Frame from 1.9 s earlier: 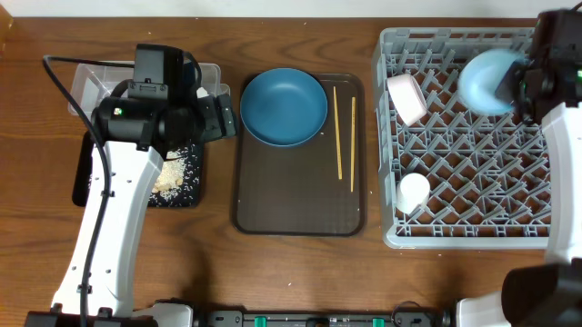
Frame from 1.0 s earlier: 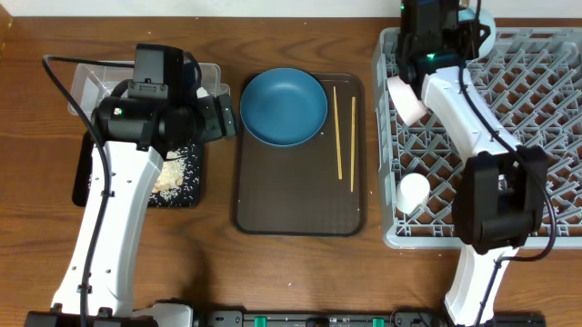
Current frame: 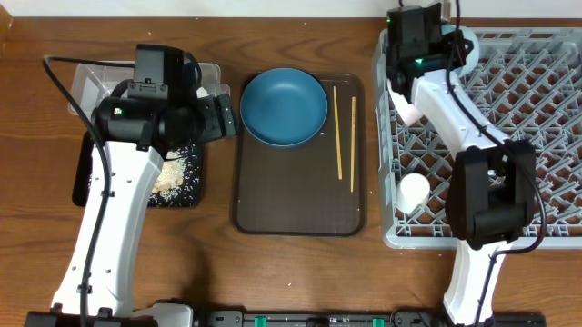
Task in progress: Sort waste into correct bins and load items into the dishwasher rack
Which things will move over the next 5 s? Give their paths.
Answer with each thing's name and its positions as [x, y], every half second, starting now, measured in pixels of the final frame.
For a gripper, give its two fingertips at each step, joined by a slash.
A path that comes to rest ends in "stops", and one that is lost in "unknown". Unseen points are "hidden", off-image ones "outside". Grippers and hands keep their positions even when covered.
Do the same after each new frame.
light blue bowl: [454, 50] [440, 61] [443, 62] hidden hidden [426, 77] stops
dark blue plate: [284, 106] [284, 106] [284, 106] [284, 106] [284, 106] [284, 106] [286, 108] [285, 118] [348, 48] [483, 32] [538, 75]
robot's right gripper: [470, 46]/[470, 46] [449, 56]/[468, 48] [442, 38]/[477, 26] [428, 41]/[467, 32] [338, 62]/[374, 59] [317, 107]/[335, 109] [324, 121]/[329, 121] [326, 121]/[326, 121] [399, 42]/[399, 42] outside outside

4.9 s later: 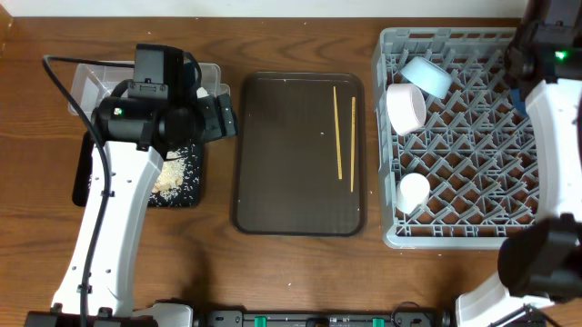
dark blue plate: [538, 74] [538, 77] [537, 80] [547, 72] hidden [512, 85] stops
robot's right gripper: outside outside outside [572, 51]/outside [541, 56]/[566, 39] [511, 54]/[560, 30] [476, 17]/[537, 9] [346, 58]/[385, 54] [318, 113]/[339, 113] [330, 143]/[339, 143] [326, 149]/[345, 150]

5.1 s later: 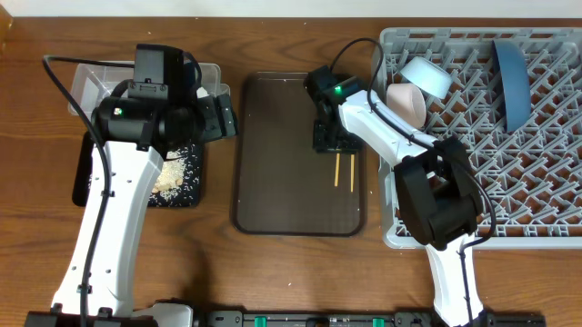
wooden chopstick: [339, 139] [330, 139] [326, 139] [326, 139] [326, 139] [338, 139] [400, 138] [462, 137] hidden hidden [450, 158]
robot's right gripper: [329, 150]/[342, 150] [329, 150]/[329, 150] [328, 96]/[344, 95] [315, 136]/[342, 136] [325, 146]/[328, 146] [331, 136]/[331, 136] [454, 95]/[454, 95] [462, 145]/[462, 145] [446, 135]/[470, 132] [351, 103]/[375, 100] [341, 141]/[360, 140]

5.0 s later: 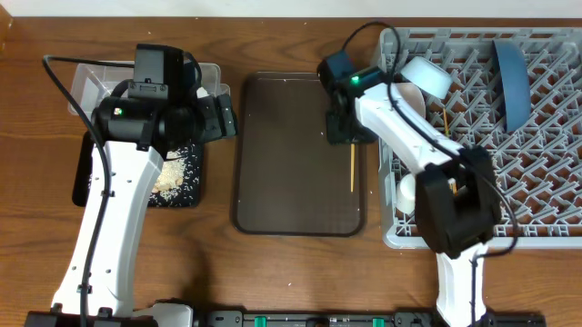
wooden chopstick: [353, 144] [353, 144] [347, 145] [398, 120] [443, 113] [463, 133] [450, 180] [453, 184] stops
robot's right gripper: [341, 141]/[360, 140] [345, 152]/[356, 152] [348, 155]/[348, 155] [362, 127]/[362, 127] [469, 116]/[469, 116] [467, 136]/[467, 136] [457, 138]/[484, 136] [477, 136]/[545, 141] [522, 191]/outside [462, 153]/[521, 157] [436, 183]/[487, 184]

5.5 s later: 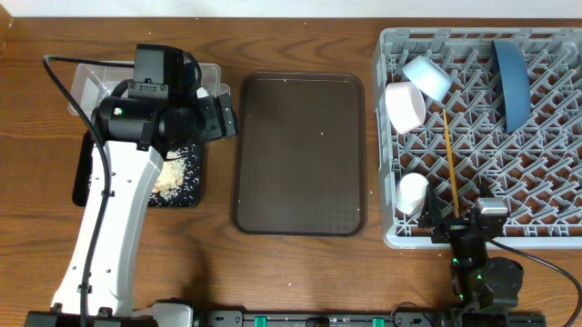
robot's left gripper: [193, 129]/[234, 118] [193, 129]/[234, 119] [179, 100]/[223, 93] [167, 132]/[213, 135] [168, 184]/[211, 185] stops

